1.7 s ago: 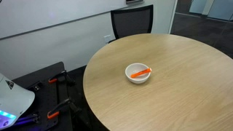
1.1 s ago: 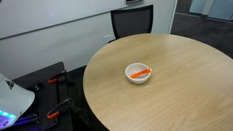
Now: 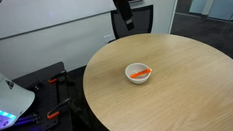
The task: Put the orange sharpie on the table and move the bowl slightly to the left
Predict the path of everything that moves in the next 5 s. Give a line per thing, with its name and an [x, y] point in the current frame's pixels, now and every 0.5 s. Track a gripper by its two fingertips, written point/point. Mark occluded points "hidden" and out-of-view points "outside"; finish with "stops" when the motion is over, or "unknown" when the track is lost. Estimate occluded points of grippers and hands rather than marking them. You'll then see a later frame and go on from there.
orange sharpie marker: [141, 73] [141, 73] [141, 73] [141, 73] [141, 73] [141, 73] [141, 73] [141, 73] [141, 72] [141, 69] [144, 67]
gripper: [132, 29]/[126, 19] [136, 53]/[133, 41] [136, 65]/[134, 52] [136, 65]/[134, 53] [137, 70]/[135, 57] [138, 74]/[137, 62] [141, 75]/[139, 65] [143, 76]/[142, 68] [144, 73]/[143, 70] [144, 71]/[143, 68] [147, 67]/[146, 65]

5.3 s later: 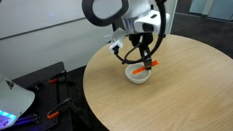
orange sharpie marker: [146, 67] [155, 79] [161, 89] [161, 95] [162, 98] [162, 101] stops
gripper: [149, 69]/[148, 66] [160, 81]/[159, 78] [166, 91]/[163, 87] [166, 97]/[164, 94] [166, 100]/[164, 97] [169, 102]/[162, 92] [173, 99]/[163, 84] [170, 85]/[161, 72] [160, 71]/[151, 59] [144, 62]/[139, 52] [135, 60]/[132, 51]

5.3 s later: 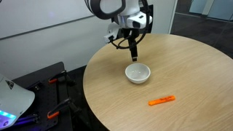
gripper: [135, 60]/[133, 51] [135, 60]/[132, 51] [132, 55]/[131, 47] [129, 56]/[131, 48] [130, 59]/[133, 51] [133, 64]/[136, 55] [135, 70]/[137, 61] [136, 72]/[137, 63] [138, 73]/[138, 68] [140, 70]/[140, 69] [141, 68]/[141, 67]

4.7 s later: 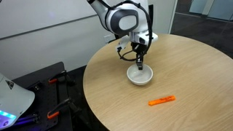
white bowl: [140, 74] [140, 72] [140, 67] [138, 62] [136, 58] [134, 55] [133, 53] stops
gripper: [141, 69]/[141, 68] [141, 67]/[141, 66] [139, 63]/[139, 62] [137, 59]/[137, 58] [135, 56]/[134, 55] [132, 53]/[131, 52] [129, 51]/[129, 51] [131, 51]/[130, 50] [133, 48]/[129, 47] [132, 44]/[127, 42] [127, 42]/[122, 40]

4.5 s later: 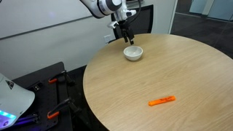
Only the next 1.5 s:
gripper: [132, 44]/[127, 42] [126, 42]/[122, 39] [120, 45]/[118, 41] [115, 49]/[114, 43]

